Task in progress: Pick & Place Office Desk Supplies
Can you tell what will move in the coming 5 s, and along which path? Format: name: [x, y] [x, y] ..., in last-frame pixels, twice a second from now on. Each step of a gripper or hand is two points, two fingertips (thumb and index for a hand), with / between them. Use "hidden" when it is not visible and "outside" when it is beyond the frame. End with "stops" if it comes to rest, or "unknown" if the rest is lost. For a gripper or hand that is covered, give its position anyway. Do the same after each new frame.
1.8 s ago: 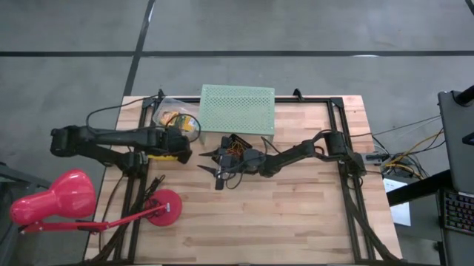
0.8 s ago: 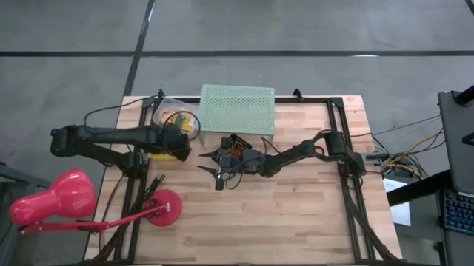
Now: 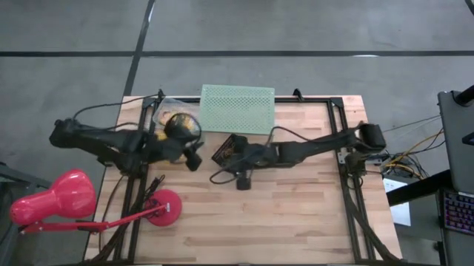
robot's left gripper: [200, 136]/[204, 141] [187, 149]/[190, 156] [185, 145]/[188, 153] [191, 155]/[193, 163] stops
robot's right gripper: [221, 169]/[221, 159] [236, 165]/[235, 156] [262, 150]/[263, 140] [272, 144]/[273, 134] [271, 145]/[273, 135] [271, 145]/[273, 135] [271, 145]/[273, 135] [268, 152]/[269, 143] [257, 164]/[258, 156] [247, 167]/[247, 159] [246, 171]/[244, 163]

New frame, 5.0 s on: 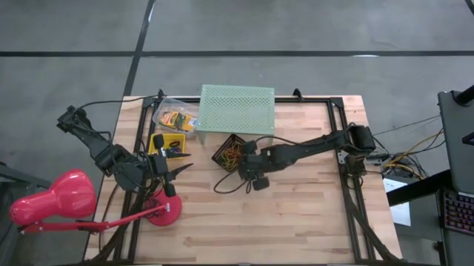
black basket of rubber bands: [232, 153] [232, 153] [232, 153] [233, 154] [234, 154] [235, 156] [235, 158] [242, 165] [249, 170] [252, 160] [253, 144]
robot's right gripper: [246, 171]/[244, 163] [243, 167]/[239, 159] [244, 165]/[240, 159] [243, 164]/[241, 160] [242, 164]/[240, 161] [242, 164]/[241, 163] [242, 166]/[241, 166] [247, 175]/[247, 175] [259, 183]/[258, 182] [260, 170]/[260, 169] [260, 156]/[260, 156]

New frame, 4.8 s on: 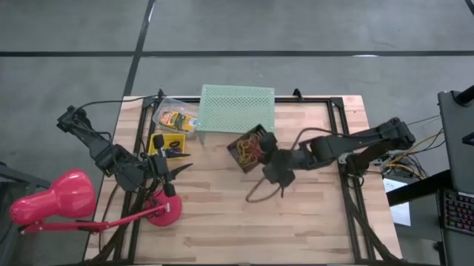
black basket of rubber bands: [253, 149] [255, 138] [257, 128] [259, 119] [261, 111] [262, 108] [260, 112] [257, 117] [259, 116] [261, 114] [263, 111]
robot's right gripper: [260, 162]/[259, 162] [266, 149]/[266, 149] [266, 139]/[266, 139] [258, 116]/[259, 116] [260, 105]/[260, 105] [255, 108]/[255, 108] [254, 119]/[254, 119] [268, 126]/[267, 126] [271, 125]/[270, 125] [272, 123]/[271, 123] [273, 118]/[273, 118]

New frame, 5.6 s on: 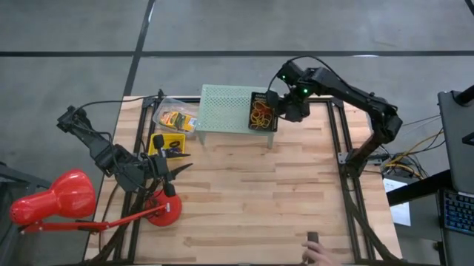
human hand: [303, 265]/[303, 257] [290, 265]/[301, 256] [279, 264]/[303, 257] [282, 264]/[305, 258] [294, 265]/[308, 259] [305, 265]/[312, 261] outside outside outside outside outside
robot's right gripper: [275, 116]/[275, 116] [272, 117]/[271, 117] [270, 115]/[269, 115] [274, 117]/[273, 117] [276, 116]/[272, 115] [277, 113]/[274, 111] [273, 118]/[269, 114] [251, 131]/[248, 125] [241, 160]/[238, 154] [228, 163]/[227, 157] [254, 169]/[252, 163]

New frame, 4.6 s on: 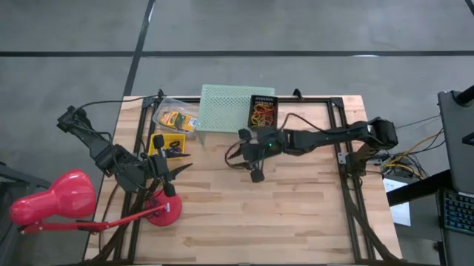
robot's left gripper: [191, 155]/[193, 163] [191, 155]/[193, 163] [191, 155]/[193, 163] [191, 155]/[193, 163] [191, 155]/[193, 163] [191, 155]/[193, 163] [192, 155]/[194, 164] [189, 149]/[193, 155] [186, 147]/[191, 149] [182, 147]/[188, 148] [182, 152]/[188, 153]
robot's right gripper: [229, 165]/[228, 159] [262, 163]/[260, 157] [285, 161]/[284, 155] [288, 163]/[288, 157] stops

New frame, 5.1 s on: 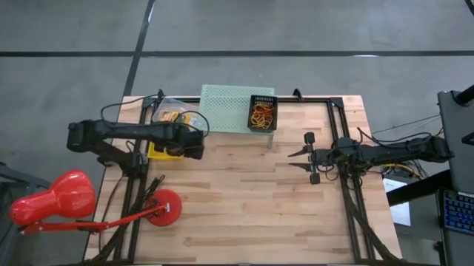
yellow basket: [167, 146] [167, 146] [167, 146] [171, 152] [176, 157] [181, 163] [187, 171] [183, 168] [179, 165] [176, 159] [174, 156]
robot's left gripper: [181, 151]/[187, 152] [181, 148]/[187, 150] [180, 151]/[186, 152] [183, 151]/[183, 151] [185, 157]/[186, 157] [197, 172]/[197, 172] [201, 181]/[202, 181] [194, 178]/[194, 178] [188, 175]/[189, 175] [186, 171]/[187, 172] [187, 168]/[188, 168]

